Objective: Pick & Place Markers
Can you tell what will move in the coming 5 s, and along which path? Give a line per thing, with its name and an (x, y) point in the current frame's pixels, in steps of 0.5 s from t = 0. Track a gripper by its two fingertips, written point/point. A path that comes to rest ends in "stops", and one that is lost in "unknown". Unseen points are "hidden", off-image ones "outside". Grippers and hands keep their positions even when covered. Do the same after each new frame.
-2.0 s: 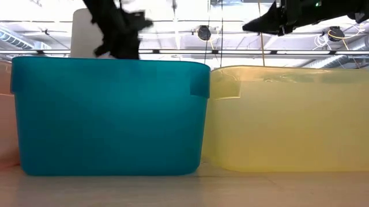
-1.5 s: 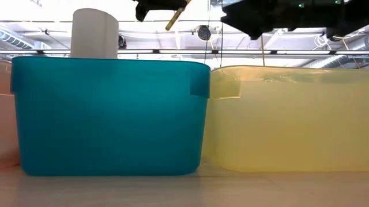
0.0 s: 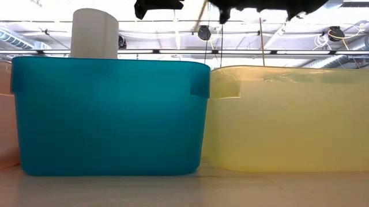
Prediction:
robot's left gripper: (182, 7)/outside (181, 8)/outside (182, 7)/outside (161, 45)/(166, 40) (133, 108)/(142, 108) (115, 123)/(126, 125) (112, 138)/(120, 140) (114, 134)/(116, 134) (158, 69)/(158, 69) (146, 82)/(149, 80) (133, 136)/(147, 136)
robot's right gripper: outside (330, 9)/(326, 13) outside/(332, 22) outside outside outside outside outside (250, 22)/(246, 29) (244, 27)/(241, 34) (244, 26)/(241, 33)

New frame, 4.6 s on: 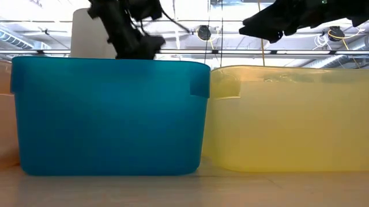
green marker: hidden hidden hidden hidden (165, 58) (180, 5) (180, 5) (179, 8) (266, 13) (345, 7) hidden
robot's left gripper: (146, 95)/(152, 92) (131, 140)/(145, 140) (122, 142)/(129, 143) (135, 133)/(137, 133) (170, 56)/(171, 55) outside outside outside (170, 4)/outside (164, 16)/(166, 11) (165, 15)/(166, 11)
robot's right gripper: (244, 25)/(240, 32) (244, 26)/(241, 33) (244, 26)/(241, 33) (244, 27)/(241, 34) (233, 39)/(232, 44) (206, 23)/(206, 32) outside/(176, 10) (174, 4)/(174, 6) (260, 8)/(258, 10) (349, 32)/(340, 39) (336, 14)/(314, 40)

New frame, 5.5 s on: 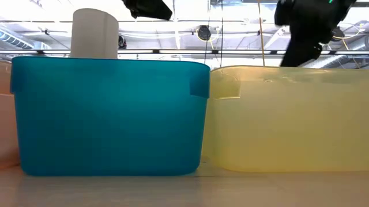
robot's left gripper: (169, 19)/(171, 15) (175, 16)/(176, 14) (171, 18)/(172, 16) (173, 10)/(173, 8) outside outside outside outside outside (189, 4)/(189, 1) outside
robot's right gripper: (282, 70)/(283, 74) (320, 109)/(320, 109) (341, 117)/(341, 117) (314, 126)/(314, 126) (268, 104)/(269, 104) (284, 125)/(286, 123) (290, 138)/(291, 137) (276, 112)/(276, 112) (239, 64)/(239, 66) (226, 23)/(225, 24) (224, 15)/(223, 17)

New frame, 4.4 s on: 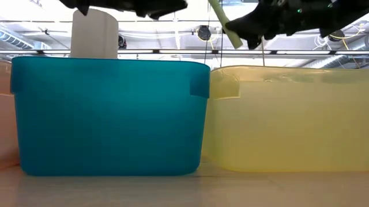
yellow highlighter: (225, 22) (223, 18) (220, 14) (216, 10) (197, 3) (137, 28) hidden hidden hidden hidden hidden
robot's left gripper: (187, 5)/(185, 3) (196, 7)/outside outside (226, 2)/outside outside (147, 44)/(149, 37) (140, 50)/(145, 15) (166, 42)/(171, 10) outside outside outside
robot's right gripper: (227, 28)/(226, 30) (224, 17)/(223, 18) (223, 13)/(222, 15) (219, 12)/(219, 14) (221, 14)/(221, 18) outside/(238, 0) outside (235, 29)/(238, 31) (251, 90)/(257, 89) (259, 122)/(265, 121) (268, 125)/(271, 123)

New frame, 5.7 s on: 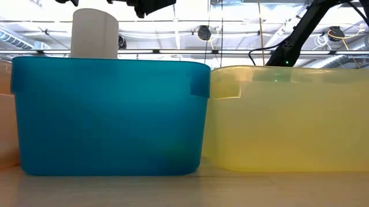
pink highlighter: hidden hidden (226, 39) (227, 27) (224, 17) (212, 9) (188, 5) (137, 19) (124, 33) hidden hidden
robot's left gripper: outside (176, 2)/outside (175, 8)/outside (203, 1)/outside (236, 8)/outside (238, 13)/(239, 9) outside (160, 31)/(160, 21) (167, 56)/(169, 26) (175, 17)/outside outside
robot's right gripper: (281, 133)/(282, 132) (247, 100)/(248, 100) (226, 38)/(225, 40) (233, 18)/(232, 19) (224, 25)/(223, 27) (223, 26)/(222, 28) (225, 25)/(222, 32) (230, 16)/(227, 24) (228, 34)/(227, 41) (231, 74)/(235, 77) (257, 113)/(265, 111)

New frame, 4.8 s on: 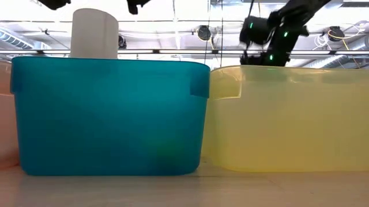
blue highlighter: hidden hidden hidden hidden hidden hidden hidden (229, 34) (224, 30) (219, 31) (173, 33)
robot's left gripper: outside (173, 3)/outside (173, 3)/outside (174, 6)/outside (174, 6)/outside (174, 6)/outside (176, 15)/(180, 2) (196, 22)/(201, 12) (229, 26)/(236, 14) (231, 10)/(232, 7) (198, 8)/(199, 3)
robot's right gripper: (253, 103)/(258, 102) (255, 123)/(263, 123) (265, 129)/(273, 127) (283, 141)/(290, 139) (282, 139)/(287, 136) (273, 133)/(275, 132) (240, 82)/(240, 82) (229, 31)/(229, 32) (219, 31)/(219, 33) (221, 34)/(220, 35) (227, 55)/(230, 56)

